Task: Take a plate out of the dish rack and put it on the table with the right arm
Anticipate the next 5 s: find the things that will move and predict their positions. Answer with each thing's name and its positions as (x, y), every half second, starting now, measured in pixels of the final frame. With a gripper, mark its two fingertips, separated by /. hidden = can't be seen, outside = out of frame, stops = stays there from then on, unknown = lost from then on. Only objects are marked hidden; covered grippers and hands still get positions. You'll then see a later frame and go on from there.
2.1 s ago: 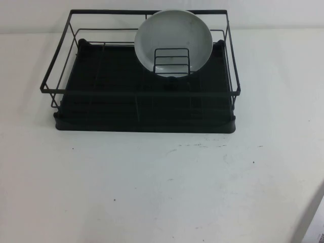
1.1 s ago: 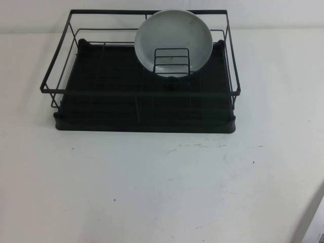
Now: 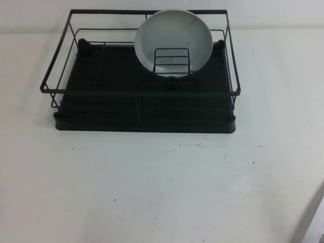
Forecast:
grey round plate: (173, 44) (173, 44) (173, 44) (173, 44) (173, 44) (173, 45) (174, 46) (174, 46) (174, 46) (171, 42) (173, 23)
black right gripper: outside outside (292, 58)/(286, 52) (234, 35)/(228, 26) (223, 36)/(220, 28) (211, 42)/(213, 33) (199, 48)/(207, 37) (197, 52)/(205, 42) (194, 56)/(203, 47) (195, 49)/(199, 46) (205, 28)/(209, 26)

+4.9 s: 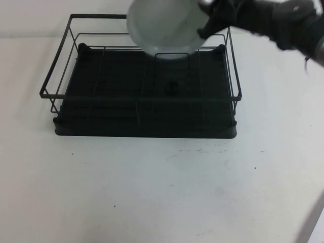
grey round plate: (169, 21) (192, 32) (183, 98) (173, 165) (172, 168) stops
black right gripper: (198, 33)/(202, 30) (233, 8)/(237, 6) (222, 85)/(226, 85) (211, 162)/(215, 163) (201, 158)/(222, 161) (226, 142)/(232, 142) outside outside outside outside outside

